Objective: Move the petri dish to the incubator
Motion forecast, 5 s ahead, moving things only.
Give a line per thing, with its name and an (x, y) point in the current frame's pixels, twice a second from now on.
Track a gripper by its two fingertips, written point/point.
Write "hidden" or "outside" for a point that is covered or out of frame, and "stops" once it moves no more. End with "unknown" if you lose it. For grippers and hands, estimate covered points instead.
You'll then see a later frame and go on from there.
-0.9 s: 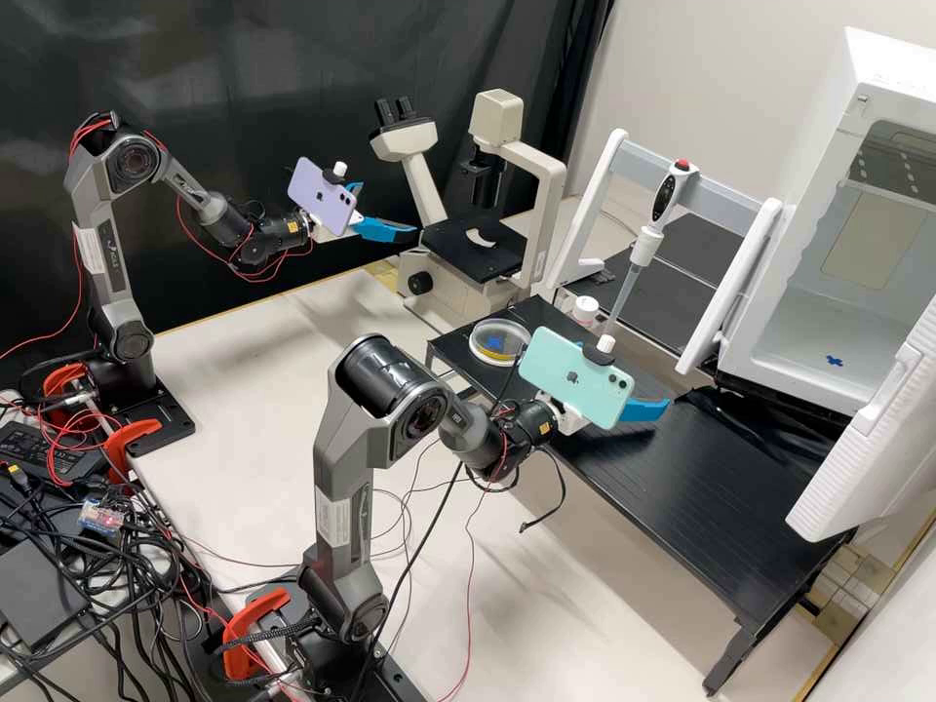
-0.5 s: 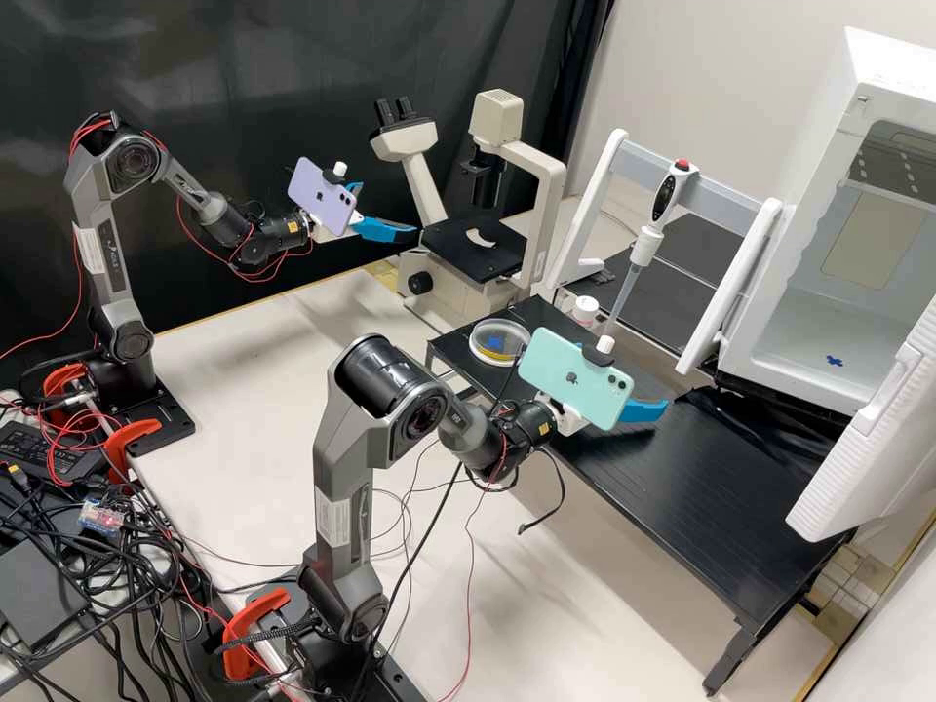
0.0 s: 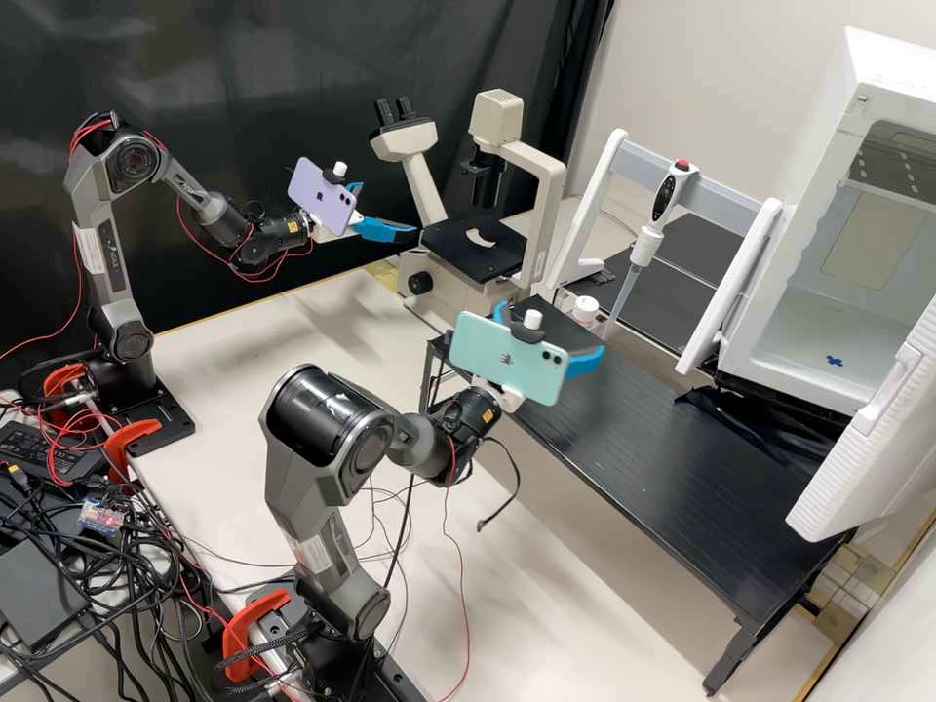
clear petri dish: (499, 342) (499, 342) (499, 342) (499, 342) (499, 342) (503, 341) (568, 350) (707, 369) (799, 372) (814, 356) (830, 353)
robot's right gripper: (611, 359)/(527, 313) (548, 346)/(463, 320) (535, 354)/(487, 336) (531, 347)/(483, 330) (533, 349)/(484, 331) (532, 350)/(484, 332) (582, 359)/(532, 335) (737, 394)/(684, 351) (843, 401)/(790, 354) (854, 372)/(803, 328) (870, 366)/(821, 325)

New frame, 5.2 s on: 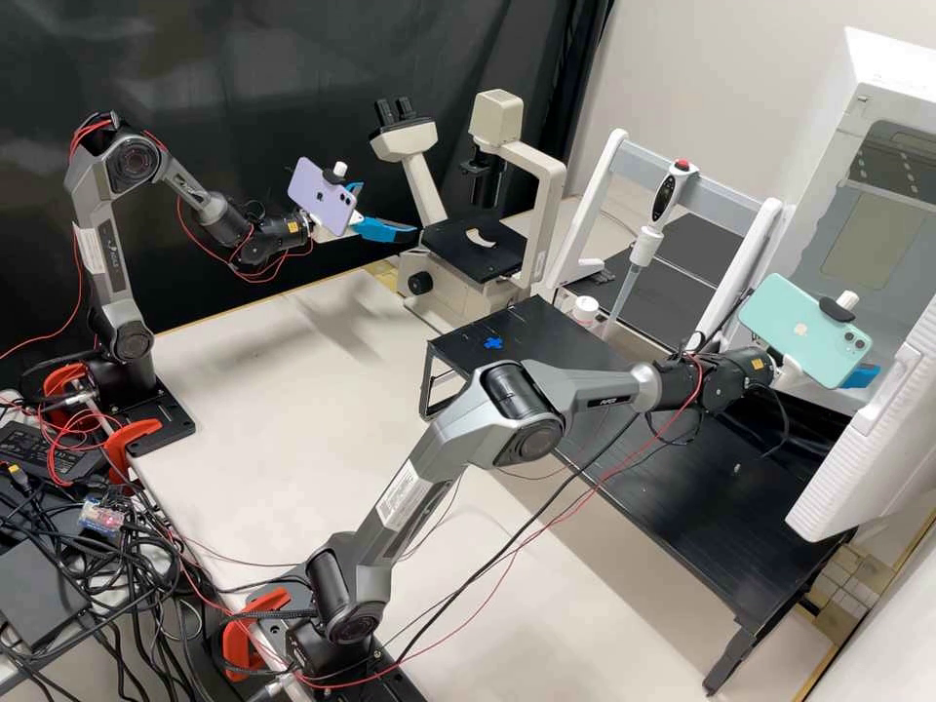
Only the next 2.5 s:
robot's right gripper: (880, 367)/(831, 326) (874, 372)/(825, 335) (878, 388)/(796, 327) (876, 395)/(794, 333) (889, 411)/(805, 347) (846, 416)/(761, 348)

